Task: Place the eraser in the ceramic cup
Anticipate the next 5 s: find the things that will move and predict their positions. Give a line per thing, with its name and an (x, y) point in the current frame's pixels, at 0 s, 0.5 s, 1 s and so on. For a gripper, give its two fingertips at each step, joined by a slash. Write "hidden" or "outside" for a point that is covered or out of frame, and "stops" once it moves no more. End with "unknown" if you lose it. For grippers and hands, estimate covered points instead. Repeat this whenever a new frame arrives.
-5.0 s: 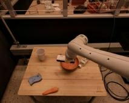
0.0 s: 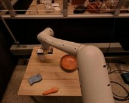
black and white eraser: (45, 51) (43, 49) (42, 48) (41, 46) (39, 44) (38, 42) (37, 42) (37, 44) (36, 44) (37, 45) (37, 46)
robot's right gripper: (46, 52)/(46, 51) (46, 53)/(46, 49) (46, 55)/(46, 47) (45, 48)/(45, 45) (44, 43)/(44, 43) (40, 41)/(40, 41) (39, 42)/(39, 41) (39, 44)/(39, 44) (37, 44)/(37, 44) (38, 45)/(38, 45) (38, 47)/(39, 44)

